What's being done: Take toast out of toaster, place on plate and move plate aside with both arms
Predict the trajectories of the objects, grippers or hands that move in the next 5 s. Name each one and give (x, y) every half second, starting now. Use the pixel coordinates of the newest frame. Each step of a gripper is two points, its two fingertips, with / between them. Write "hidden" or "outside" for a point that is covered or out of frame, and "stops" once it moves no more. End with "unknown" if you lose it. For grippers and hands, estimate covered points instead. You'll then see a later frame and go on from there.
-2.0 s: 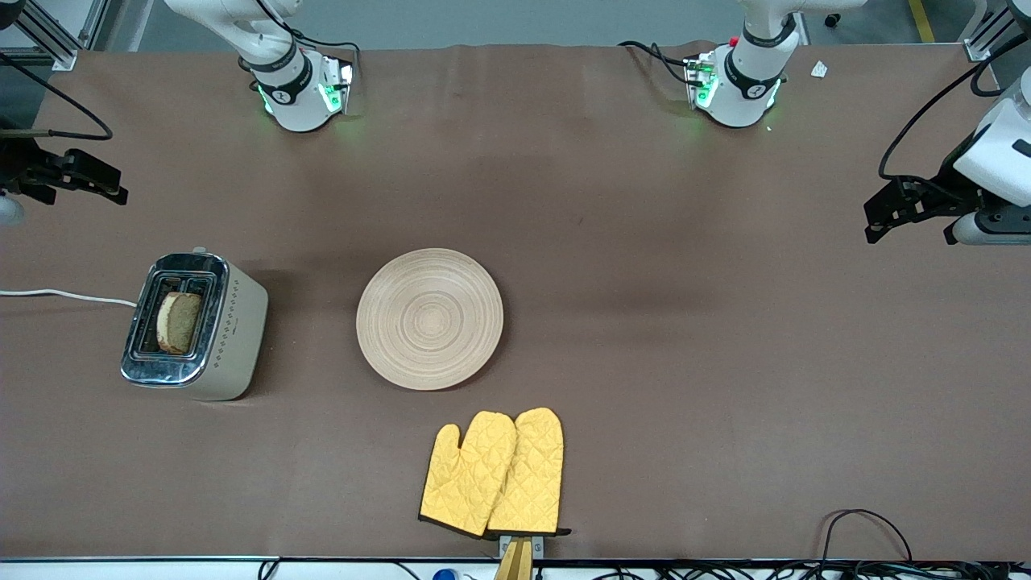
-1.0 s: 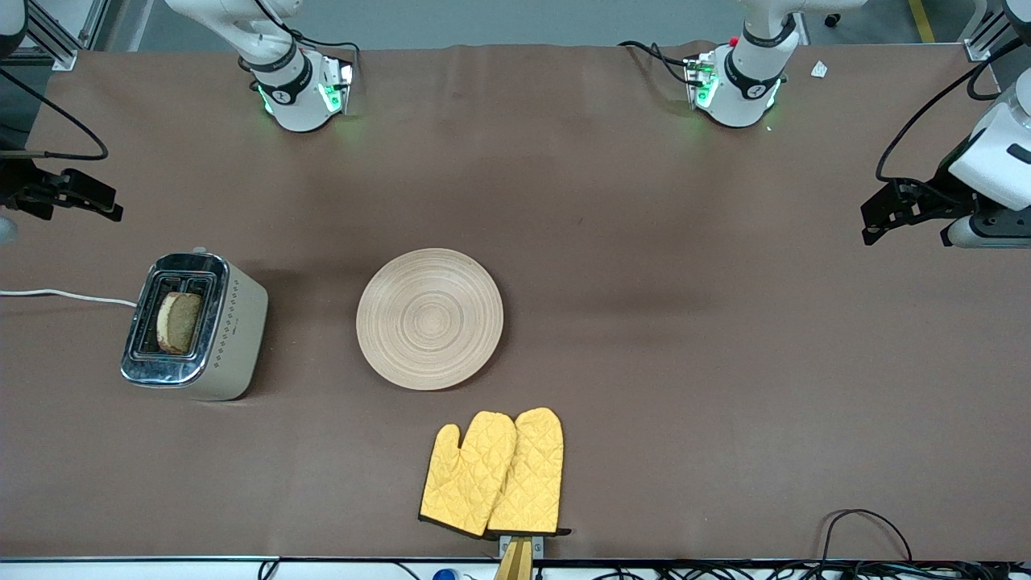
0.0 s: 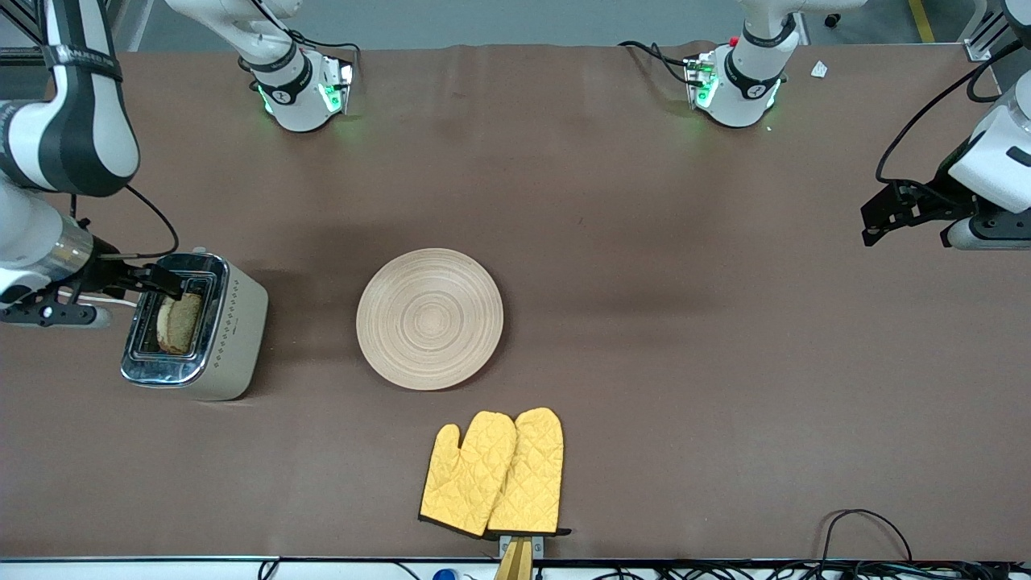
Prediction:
slice of toast: (184, 322) (184, 322) (184, 322) (164, 313) (165, 302) (288, 287) (384, 280) (443, 279) (468, 283) (451, 291) (428, 303)
robot's left gripper: (869, 240)/(940, 241) (868, 240)/(939, 241) (870, 241)/(941, 242) (867, 242)/(937, 242) (857, 241)/(928, 242) (857, 241)/(928, 242) (851, 240)/(922, 241) stops
robot's right gripper: (123, 293)/(176, 295) (150, 317)/(199, 318) (171, 323)/(188, 323) (153, 321)/(159, 321) (131, 296)/(138, 295) (262, 288)/(268, 288) (396, 262)/(402, 262) (435, 272)/(440, 273) (454, 282)/(459, 283) (436, 292)/(440, 292) (408, 306)/(412, 306)

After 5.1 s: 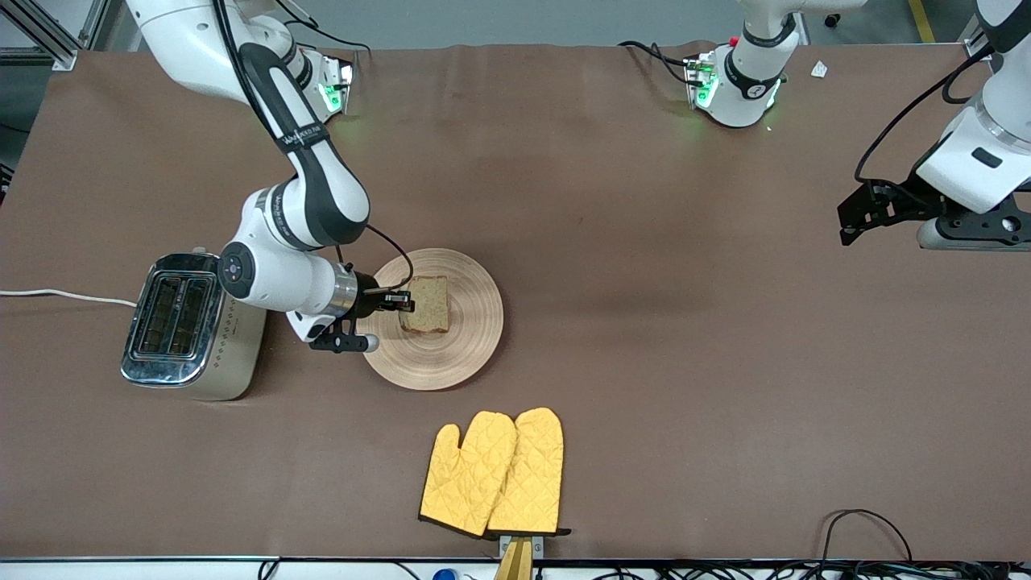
robot's left gripper: (846, 240)/(917, 242) (847, 240)/(918, 242) (846, 240)/(917, 242) (851, 240)/(921, 242) (849, 241)/(920, 243) (845, 236)/(914, 238) (747, 251)/(798, 259) (611, 309)/(646, 311) (506, 318)/(538, 321) (472, 321)/(502, 325) (473, 322)/(492, 326)
robot's right gripper: (407, 306)/(411, 306) (398, 304)/(402, 304) (379, 306)/(383, 305) (361, 309)/(383, 306) (327, 315)/(364, 310) (269, 316)/(313, 307) (155, 278)/(208, 270) (83, 235)/(143, 229) (62, 222)/(127, 215) stops

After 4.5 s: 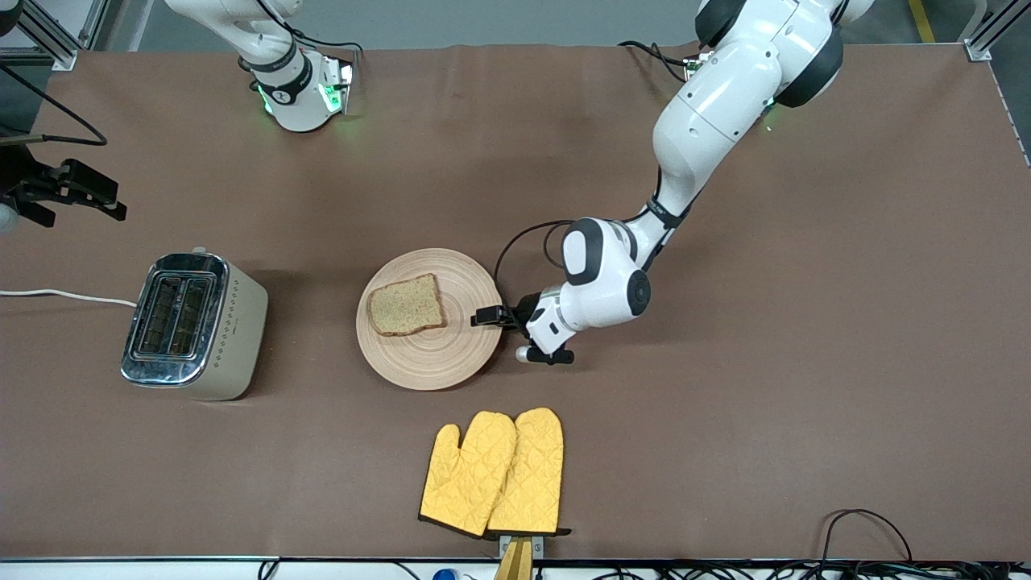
slice of toast: (406, 304) (416, 313) (427, 322) (470, 330) (559, 337) (635, 332) (681, 328) stops
round wooden plate: (428, 319) (439, 328) (450, 336) (493, 345) (585, 353) (663, 347) (710, 343) stops
robot's left gripper: (471, 321)/(502, 325) (473, 322)/(492, 326) (482, 331)/(487, 333) (538, 356)/(542, 358) (643, 364)/(645, 366) (747, 356)/(749, 358) (764, 349)/(764, 351) (768, 352)/(770, 356) (834, 340)/(851, 354) (855, 299)/(901, 316) (845, 245)/(910, 258)
robot's right gripper: (56, 220)/(122, 215) (58, 218)/(123, 212) (47, 213)/(115, 207) (23, 210)/(95, 206) (16, 211)/(88, 208) (10, 210)/(82, 207) (2, 209)/(75, 207) (1, 209)/(74, 207) (1, 209)/(73, 207) (3, 210)/(75, 208) (12, 207)/(82, 205)

